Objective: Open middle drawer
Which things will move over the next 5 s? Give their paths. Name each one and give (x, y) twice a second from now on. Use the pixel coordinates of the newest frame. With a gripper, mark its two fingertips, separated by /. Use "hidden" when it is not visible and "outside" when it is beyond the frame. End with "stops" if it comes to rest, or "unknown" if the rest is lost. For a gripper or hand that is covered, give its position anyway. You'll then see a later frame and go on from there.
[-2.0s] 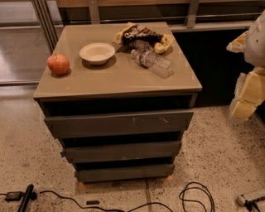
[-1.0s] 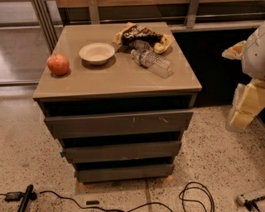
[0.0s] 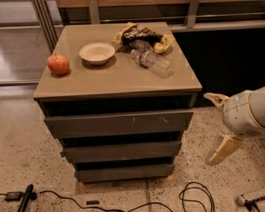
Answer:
robot gripper: (205, 96)/(209, 163) (199, 99)/(202, 166) (186, 107)/(188, 169) (175, 119)/(176, 174) (167, 125)/(167, 176) (161, 131)/(163, 180) (156, 137)/(158, 183) (152, 142)/(154, 187) (151, 142)/(150, 186) (152, 139)/(148, 182) (154, 137)/(148, 178)

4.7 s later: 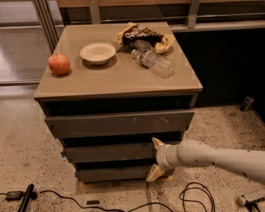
grey wooden drawer: (122, 149) (122, 149) (122, 149) (122, 149) (122, 149) (122, 150) (121, 154) (120, 157) stops
robot gripper: (153, 138)/(147, 181) (155, 137)/(148, 177) (156, 135)/(149, 173) (157, 135)/(149, 168) (154, 137)/(148, 163) (152, 140)/(148, 156) (151, 147)/(149, 158) (151, 154)/(149, 165) (151, 158)/(150, 168) stops

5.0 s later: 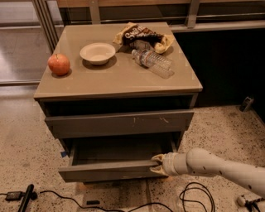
grey wooden drawer: (120, 159) (120, 159) (120, 159) (120, 159) (120, 162) (120, 166) stops
robot gripper: (152, 159)/(150, 169) (156, 149)/(152, 182) (155, 151)/(152, 181) (153, 157)/(151, 174) (156, 164)/(155, 173) (158, 171)/(156, 181) (158, 171)/(156, 181) (159, 168)/(157, 184) (161, 160)/(160, 193) (161, 157)/(159, 195) (159, 165)/(156, 186)

